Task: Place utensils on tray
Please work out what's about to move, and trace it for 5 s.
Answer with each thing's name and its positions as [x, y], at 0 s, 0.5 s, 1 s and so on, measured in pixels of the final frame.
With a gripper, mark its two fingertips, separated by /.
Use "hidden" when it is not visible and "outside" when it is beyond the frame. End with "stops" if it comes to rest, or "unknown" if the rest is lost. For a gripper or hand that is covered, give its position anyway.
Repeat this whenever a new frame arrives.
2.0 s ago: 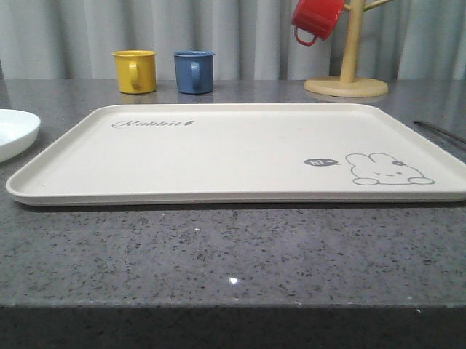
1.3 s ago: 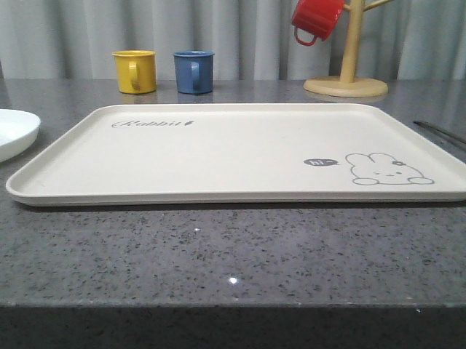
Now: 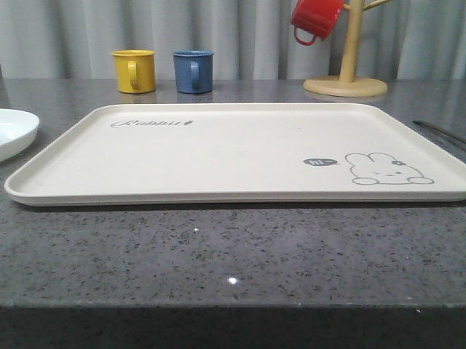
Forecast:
white round plate: [16, 134] [16, 134] [16, 134] [16, 134] [13, 132] [14, 98] [51, 63] [123, 95] [180, 121] [175, 129] [170, 137]
robot's left gripper: outside outside outside outside outside outside outside [233, 73]/[234, 73] [239, 106]/[240, 106] [224, 139]/[226, 141] [237, 68]/[263, 76]

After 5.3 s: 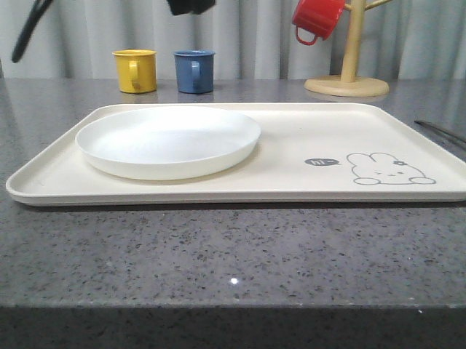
metal fork: [443, 132] [443, 132] [443, 132] [443, 132] [443, 132] [443, 132] [443, 132] [443, 132] [441, 132] [439, 101] [380, 90]
robot's right gripper: outside outside outside outside outside outside outside outside outside outside [381, 49]/[388, 49]

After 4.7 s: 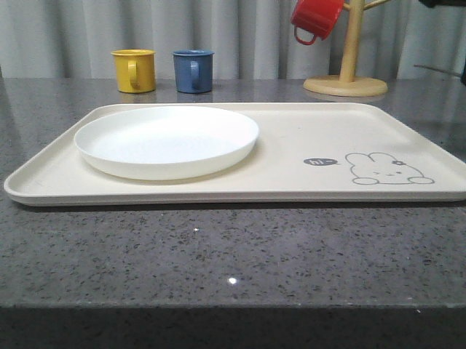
metal fork: [441, 71] [341, 102] [306, 141] [300, 148] stops
pair of metal chopsticks: hidden hidden hidden hidden hidden hidden hidden hidden hidden [402, 102] [341, 129]
robot's right gripper: outside [324, 76]/[330, 77] [305, 138]/[311, 138] [308, 119]/[349, 121] [462, 60]/outside outside outside outside outside [394, 95]/[410, 96] [346, 126]/[361, 127]

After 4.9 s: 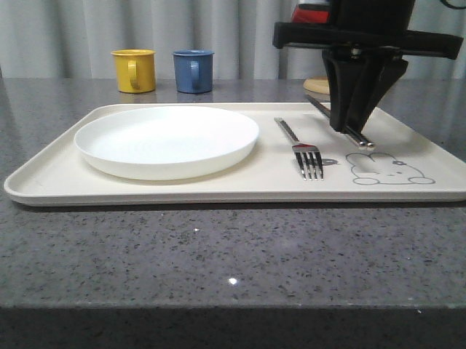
pair of metal chopsticks: [341, 124] [339, 145] stops
metal spoon: hidden hidden hidden hidden hidden hidden hidden hidden [455, 45] [421, 132] [414, 148]
robot's right gripper: [347, 122]/[361, 122] [345, 142]/[359, 143] [333, 141]/[372, 142] [404, 70]/[455, 66] outside outside outside outside outside [418, 122]/[425, 122] [406, 139]/[415, 139]

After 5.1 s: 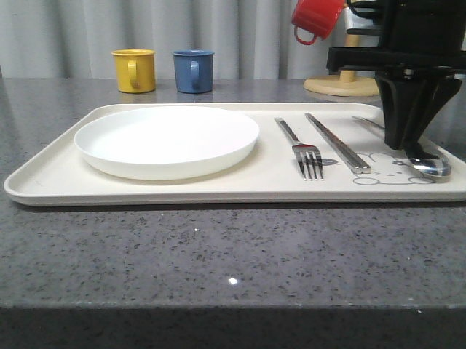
robot's right gripper: [404, 139]/[417, 139] [386, 73]/[412, 75] outside outside outside outside outside outside outside outside outside

